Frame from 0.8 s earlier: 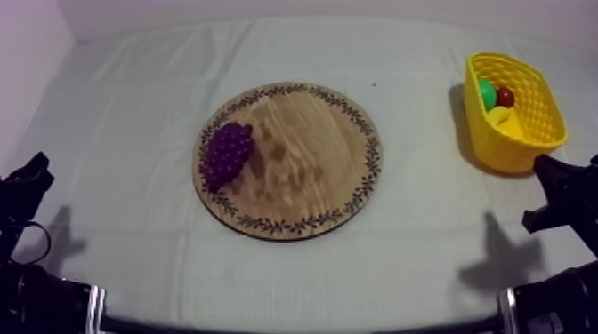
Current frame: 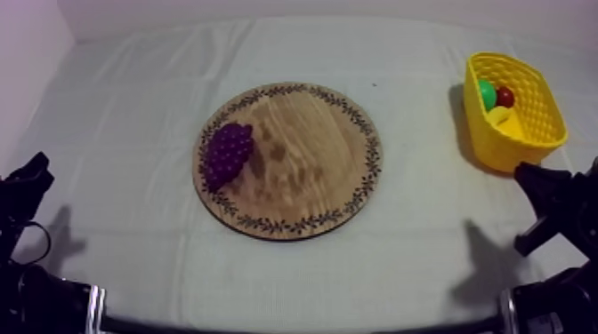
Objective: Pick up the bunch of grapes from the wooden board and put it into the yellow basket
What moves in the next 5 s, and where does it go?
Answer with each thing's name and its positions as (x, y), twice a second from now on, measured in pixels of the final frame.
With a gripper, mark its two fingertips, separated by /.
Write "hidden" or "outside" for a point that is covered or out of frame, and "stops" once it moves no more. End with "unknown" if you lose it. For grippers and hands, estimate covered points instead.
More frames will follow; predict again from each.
robot's right gripper: (521, 171)/(521, 171) (518, 168)/(519, 168) (516, 117)/(516, 117) (461, 31)/(461, 31) (341, 31)/(342, 31) (271, 60)/(271, 60) (239, 73)/(271, 67) (218, 94)/(280, 83) (207, 137)/(265, 123) (203, 141)/(258, 130) (209, 149)/(257, 138)

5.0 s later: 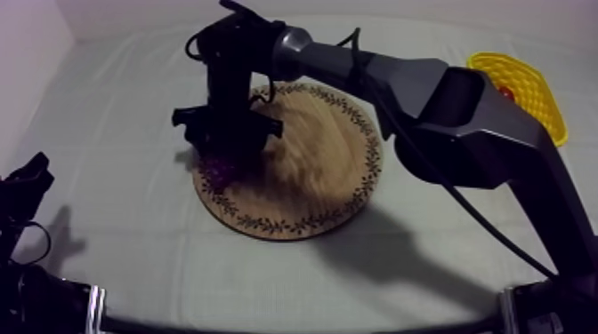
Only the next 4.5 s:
purple grape bunch: (225, 156) (226, 139) (237, 83) (320, 30) (423, 31) (511, 54) (521, 89) (520, 120) (520, 132) (520, 132)
robot's right gripper: (209, 149)/(257, 138) (218, 148)/(260, 137) (212, 73)/(262, 64) (286, 28)/(334, 23) (424, 25)/(465, 26) (505, 52)/(542, 57) (506, 93)/(542, 98) (496, 89)/(542, 94) (521, 69)/(557, 74) (537, 106)/(553, 106)

